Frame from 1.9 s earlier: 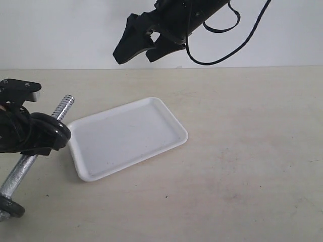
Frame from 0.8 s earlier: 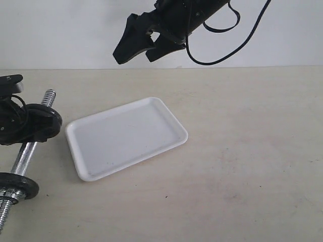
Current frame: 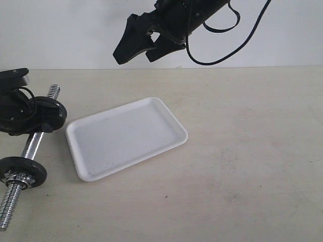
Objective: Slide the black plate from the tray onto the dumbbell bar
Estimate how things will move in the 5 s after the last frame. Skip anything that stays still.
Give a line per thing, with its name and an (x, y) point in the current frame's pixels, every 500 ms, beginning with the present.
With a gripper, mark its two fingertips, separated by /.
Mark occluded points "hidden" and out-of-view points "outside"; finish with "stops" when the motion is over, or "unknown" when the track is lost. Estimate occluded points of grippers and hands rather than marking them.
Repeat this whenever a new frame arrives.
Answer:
chrome dumbbell bar with weights: (31, 149) (31, 149) (31, 145) (31, 142) (32, 136) (33, 123) stops
black weight plate: (48, 111) (49, 113) (49, 110) (49, 107) (48, 103) (46, 93) stops
robot's left gripper: (37, 125)/(48, 125) (37, 127)/(48, 126) (35, 123)/(46, 122) (35, 123)/(46, 122) (17, 88)/(43, 87) (13, 83)/(42, 82) (13, 83)/(42, 83) (13, 83)/(42, 83) outside/(29, 43) outside outside
robot's right gripper: (117, 62)/(147, 61) (117, 62)/(147, 60) (117, 62)/(147, 60) (117, 62)/(147, 60) (117, 63)/(147, 60) (117, 63)/(147, 60) (117, 63)/(147, 60) (117, 63)/(147, 60) (130, 73)/(158, 65) (179, 62)/(216, 64) outside

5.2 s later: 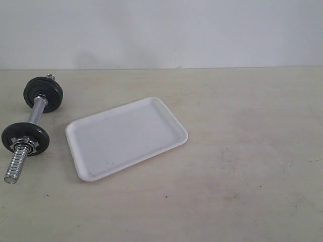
robot's right gripper: outside outside outside outside (309, 155)/outside (290, 182)/outside (283, 197)/outside (282, 219)/outside (304, 170)/(309, 161) (309, 181)/(315, 175) (318, 179)/outside

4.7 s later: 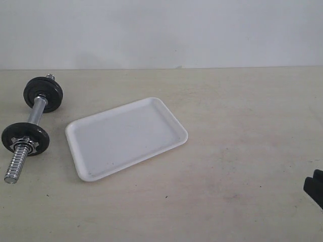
robot's right gripper: (309, 181)/(315, 175) outside outside outside outside outside outside outside stops

